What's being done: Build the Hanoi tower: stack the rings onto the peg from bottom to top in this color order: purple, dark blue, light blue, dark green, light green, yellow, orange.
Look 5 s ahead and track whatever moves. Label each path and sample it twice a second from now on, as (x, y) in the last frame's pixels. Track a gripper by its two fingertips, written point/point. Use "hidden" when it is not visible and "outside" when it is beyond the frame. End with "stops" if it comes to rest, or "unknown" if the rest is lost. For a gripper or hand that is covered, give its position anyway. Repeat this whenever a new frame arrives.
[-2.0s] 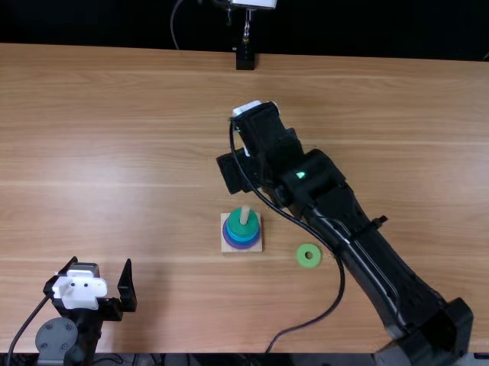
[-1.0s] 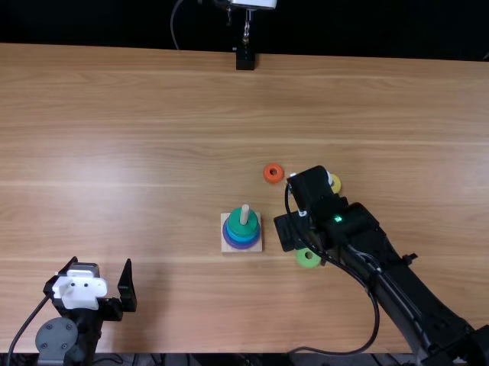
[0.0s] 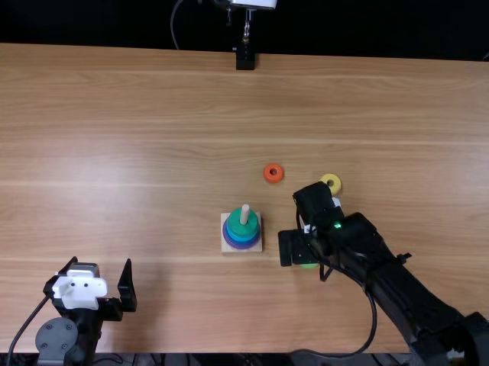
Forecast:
light green ring: (309, 255) (309, 255) (309, 255) (309, 255) (312, 246) hidden hidden hidden hidden hidden hidden
robot's right gripper: (284, 249)/(328, 245) (284, 254)/(328, 250) (290, 254)/(322, 251) (294, 255)/(319, 252) (296, 245)/(322, 242) (291, 223)/(319, 216) (265, 212)/(293, 201) (243, 206)/(270, 193) (233, 210)/(260, 196) stops

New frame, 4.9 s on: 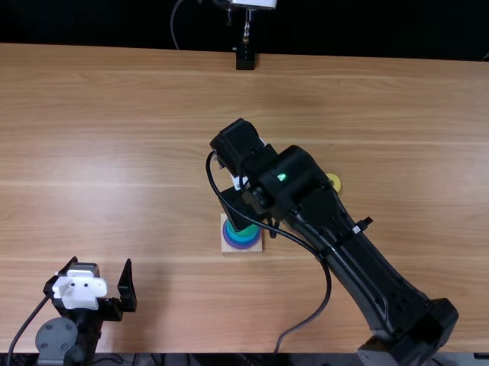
robot's right gripper: (230, 211)/(257, 197) (222, 217)/(255, 199) (210, 216)/(251, 193) (209, 166)/(255, 147) (271, 142)/(318, 135) (309, 152)/(355, 147) (308, 167)/(352, 163) (303, 178)/(345, 175) (310, 179)/(352, 178) (317, 182)/(343, 181) (319, 183)/(341, 183)

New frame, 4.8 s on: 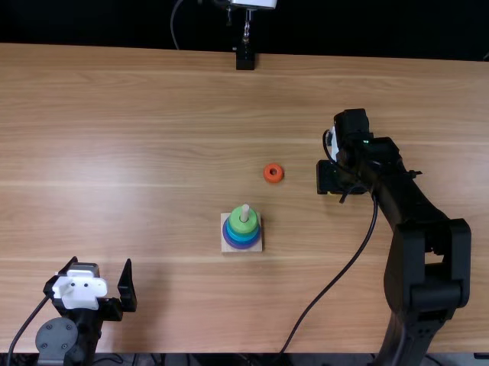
yellow ring: (333, 184) (319, 190) (304, 197) hidden hidden hidden hidden hidden hidden (244, 217) (244, 217)
robot's right gripper: (319, 182)/(341, 182) (314, 202)/(337, 199) (287, 200)/(310, 191) (255, 194)/(278, 181) (234, 215)/(257, 199) (232, 215)/(255, 200) (232, 215)/(255, 200) (232, 213)/(256, 199) (232, 215)/(259, 198) (224, 215)/(262, 192) (217, 152)/(263, 138)

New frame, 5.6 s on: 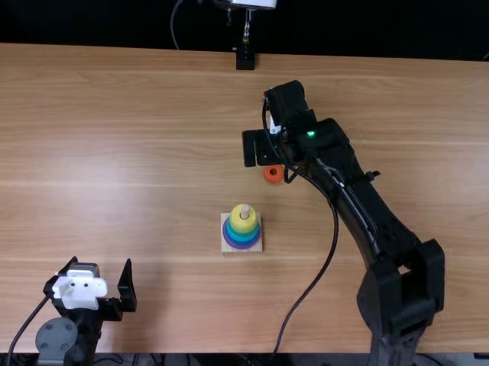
robot's right gripper: (246, 147)/(290, 142) (249, 164)/(289, 151) (250, 172)/(289, 159) (250, 177)/(288, 163) (262, 178)/(279, 172) (268, 174)/(296, 164) (267, 173)/(302, 160) (266, 173)/(304, 159) (269, 170)/(298, 159) (271, 170)/(289, 163) (276, 182)/(295, 175)

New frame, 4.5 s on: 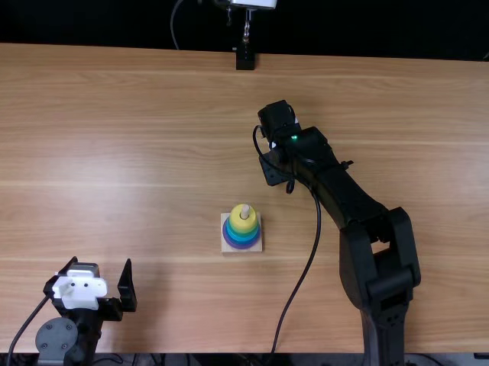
robot's right gripper: (272, 169)/(289, 163) (277, 183)/(295, 176) (273, 170)/(293, 162) (263, 181)/(284, 171) (244, 202)/(264, 188) (240, 205)/(260, 191) (239, 206)/(259, 191) (240, 210)/(260, 196) stops

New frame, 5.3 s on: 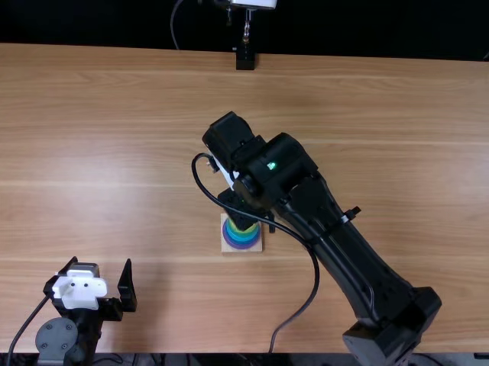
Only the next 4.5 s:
robot's right gripper: (235, 213)/(254, 199) (230, 221)/(251, 204) (224, 228)/(258, 201) (188, 175)/(229, 147) (303, 125)/(355, 115) (350, 173)/(409, 166) (366, 229)/(426, 222) (350, 252)/(404, 244) (352, 252)/(404, 248) (352, 264)/(403, 262)

